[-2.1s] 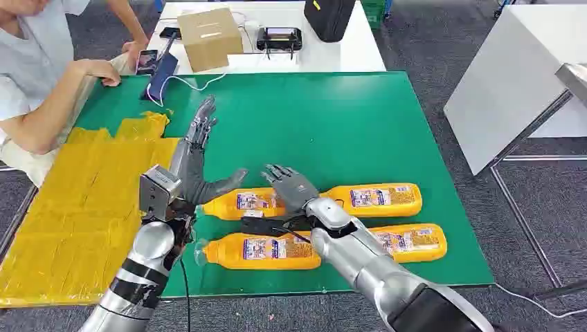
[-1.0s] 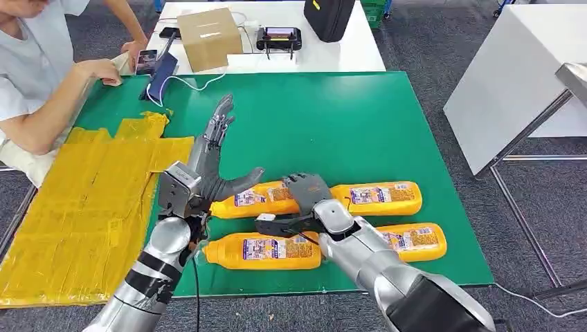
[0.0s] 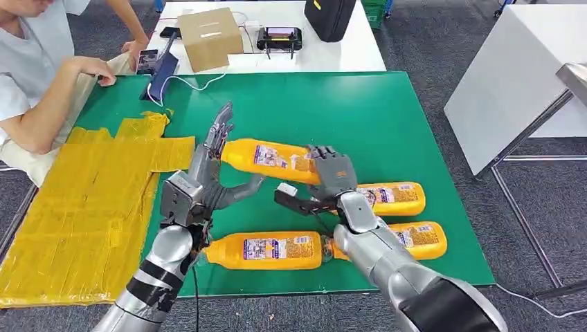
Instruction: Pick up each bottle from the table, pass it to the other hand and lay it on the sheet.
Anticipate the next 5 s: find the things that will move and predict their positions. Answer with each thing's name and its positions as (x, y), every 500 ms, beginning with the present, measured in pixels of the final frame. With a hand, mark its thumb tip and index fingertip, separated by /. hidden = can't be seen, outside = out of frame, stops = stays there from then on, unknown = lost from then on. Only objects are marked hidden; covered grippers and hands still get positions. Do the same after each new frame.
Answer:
orange detergent bottle: (271, 160) (323, 133) (334, 125) (286, 146) (238, 166) (204, 178) (192, 179) (181, 171) (169, 150) (136, 154) (127, 187)
left robot hand: (262, 175)/(229, 104) (255, 187)/(222, 118) (251, 196)/(221, 128) (252, 203)/(226, 132) (252, 209)/(232, 136) (248, 210)/(233, 143) (239, 204)/(227, 154) (226, 188)/(210, 148) (209, 155)/(176, 116) (134, 167)/(128, 133) (128, 196)/(122, 171)
right robot hand: (307, 186)/(309, 149) (339, 179)/(357, 142) (345, 181)/(369, 142) (311, 198)/(327, 152) (278, 215)/(285, 163) (254, 224)/(257, 169) (243, 221)/(247, 169) (243, 219)/(256, 162) (261, 215)/(292, 147) (282, 217)/(326, 145) (285, 216)/(321, 149)

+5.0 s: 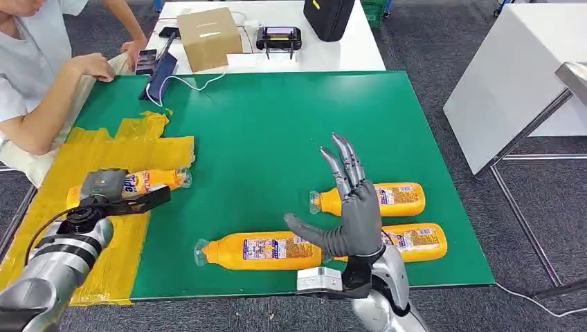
orange detergent bottle: (127, 187) (130, 188) (133, 190) (136, 191) (136, 191) (136, 173) (147, 126) (165, 83) stops
orange detergent bottle: (261, 251) (261, 251) (261, 251) (261, 251) (261, 249) (261, 243) (261, 237) (260, 231) (261, 226) (277, 183) (324, 160)
left robot hand: (128, 196)/(122, 171) (151, 189)/(131, 153) (173, 181)/(140, 135) (195, 173)/(149, 116) (194, 178)/(146, 122) (192, 184)/(146, 127) (193, 185)/(147, 127) (194, 183)/(149, 126) (195, 181)/(149, 125) (197, 180)/(151, 122) (205, 189)/(163, 130)
right robot hand: (285, 216)/(321, 149) (279, 238)/(296, 175) (272, 259)/(270, 202) (266, 280)/(245, 229) (275, 272)/(255, 226) (283, 264)/(264, 216) (287, 257)/(273, 212) (290, 249)/(279, 211) (291, 246)/(281, 207) (298, 218)/(312, 173) (330, 197)/(355, 158)
human hand on the left: (98, 72)/(114, 76) (98, 72)/(114, 76) (99, 72)/(114, 76) (99, 72)/(115, 76) (99, 48)/(109, 48) (132, 140)/(127, 162) (143, 119)/(149, 139) (160, 90)/(184, 101) (144, 92)/(161, 108) (106, 69)/(119, 79) (68, 32)/(77, 39)

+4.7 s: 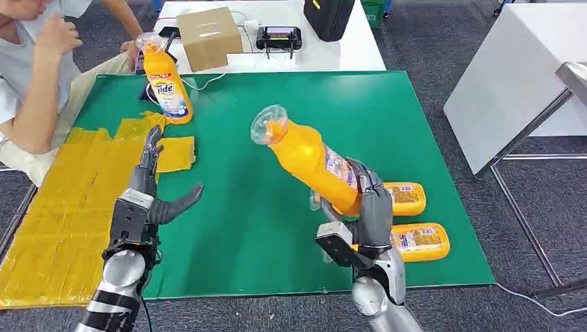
orange detergent bottle: (314, 163) (330, 159) (273, 181) (216, 203) (204, 200) (198, 197) (200, 182) (182, 173) (164, 172) (157, 172) (154, 173)
left robot hand: (202, 184)/(158, 126) (207, 192)/(167, 133) (227, 213)/(207, 142) (246, 234)/(247, 151) (235, 224)/(233, 159) (230, 219)/(221, 168) (221, 203)/(205, 158) (197, 190)/(190, 150) (178, 187)/(178, 153) (170, 188)/(166, 156) (182, 190)/(161, 151)
right robot hand: (322, 200)/(347, 160) (335, 195)/(361, 158) (290, 217)/(301, 171) (245, 238)/(240, 183) (235, 233)/(230, 183) (230, 232)/(226, 182) (248, 229)/(260, 169) (285, 213)/(331, 147) (302, 203)/(360, 137) (303, 201)/(356, 136) (325, 210)/(351, 150)
human hand on the left: (71, 33)/(78, 37) (66, 31)/(77, 40) (72, 27)/(82, 39) (77, 22)/(87, 38) (74, 30)/(82, 43) (89, 55)/(98, 65) (95, 66)/(106, 74) (95, 65)/(107, 72) (96, 65)/(108, 71) (98, 67)/(111, 73) (90, 50)/(100, 56)

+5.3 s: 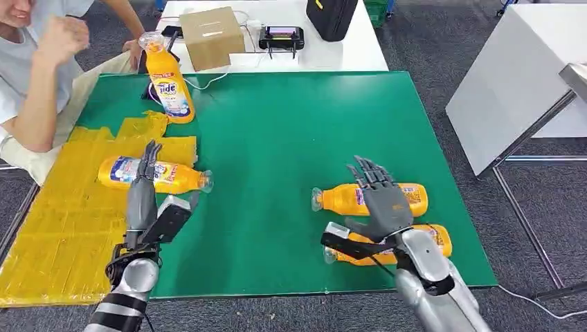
orange detergent bottle: (153, 175) (148, 179) (104, 108) (96, 69) (123, 76) stops
orange detergent bottle: (370, 199) (370, 199) (370, 196) (371, 194) (371, 191) (371, 183) (386, 152) (413, 132) (345, 141) (264, 164) (246, 177)
left robot hand: (197, 193)/(160, 144) (216, 201)/(175, 143) (225, 199)/(185, 140) (230, 198)/(191, 138) (235, 196)/(195, 134) (245, 192)/(205, 127) (251, 196)/(218, 126) (252, 199)/(223, 127) (252, 200)/(229, 125) (256, 199)/(238, 123) (260, 198)/(249, 136)
right robot hand: (346, 220)/(348, 165) (370, 220)/(372, 170) (376, 216)/(379, 169) (381, 214)/(383, 169) (381, 210)/(382, 170) (381, 204)/(384, 170) (383, 179)/(410, 146) (390, 161)/(440, 132) (329, 176)/(370, 147) (268, 208)/(290, 170) (256, 223)/(273, 183)
human hand on the left: (81, 33)/(88, 39) (142, 160)/(138, 191) (87, 95)/(104, 112) (77, 56)/(103, 65) (109, 55)/(130, 63) (93, 45)/(104, 43) (91, 57)/(99, 56) (98, 71)/(109, 77) stops

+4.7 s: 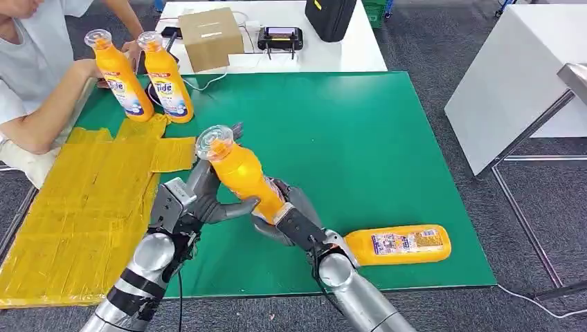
orange detergent bottle: (245, 176) (247, 178) (246, 177) (175, 148) (159, 163) (160, 191) (163, 200) (167, 192) stops
orange detergent bottle: (389, 246) (389, 246) (389, 246) (389, 246) (389, 246) (389, 246) (389, 246) (389, 246) (389, 243) (388, 236) (388, 229)
left robot hand: (258, 199)/(241, 124) (261, 197)/(253, 144) (261, 193)/(254, 145) (198, 164)/(174, 123) (185, 175)/(169, 139) (188, 199)/(188, 166) (192, 214)/(193, 179) (194, 215)/(176, 171) (197, 217)/(164, 165) (200, 224)/(168, 165) (203, 232)/(172, 164)
right robot hand: (256, 222)/(272, 180) (256, 224)/(274, 184) (256, 223)/(273, 181) (304, 200)/(351, 142) (320, 194)/(374, 131) (325, 193)/(379, 130) (316, 214)/(351, 148) (319, 256)/(315, 192) (354, 266)/(340, 213) (368, 258)/(364, 206) (382, 250)/(387, 199)
human hand on the left: (97, 72)/(109, 78) (97, 72)/(109, 78) (97, 70)/(109, 76) (97, 68)/(109, 75) (98, 68)/(110, 75) (99, 69)/(111, 76) (99, 70)/(111, 76) (99, 72)/(111, 78) (107, 86)/(117, 94) (128, 118)/(130, 133) (149, 150)/(143, 171)

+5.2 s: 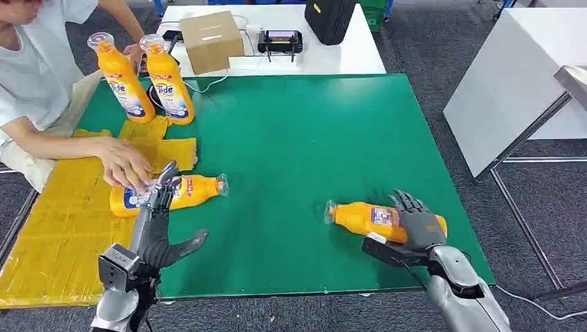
orange detergent bottle: (167, 194) (140, 173) (94, 117) (138, 105) (165, 97) stops
orange detergent bottle: (388, 222) (387, 213) (381, 206) (355, 171) (316, 156) (258, 171) (237, 178) (232, 180) (233, 181) (212, 185) (175, 189)
left robot hand: (206, 232)/(175, 162) (209, 228)/(178, 158) (213, 224)/(181, 155) (227, 210)/(201, 145) (239, 201)/(217, 138) (248, 199)/(224, 135) (251, 199)/(234, 132) (252, 198)/(239, 136) (253, 200)/(243, 148) (233, 201)/(227, 158) (198, 203)/(199, 167)
right robot hand: (385, 244)/(390, 195) (385, 235)/(387, 199) (378, 228)/(382, 192) (353, 198)/(367, 161) (315, 188)/(335, 148) (260, 206)/(276, 162) (243, 216)/(254, 168) (239, 219)/(249, 169) (238, 220)/(251, 169) (256, 220)/(276, 165) (286, 218)/(317, 160)
human hand on the left: (151, 168)/(148, 186) (137, 157)/(135, 182) (108, 110)/(133, 130) (137, 110)/(166, 125) (136, 93)/(161, 100) (90, 51)/(97, 44) (93, 45)/(100, 37) (97, 45)/(106, 38) (97, 45)/(107, 38) (89, 42)/(100, 39) (76, 36)/(88, 39)

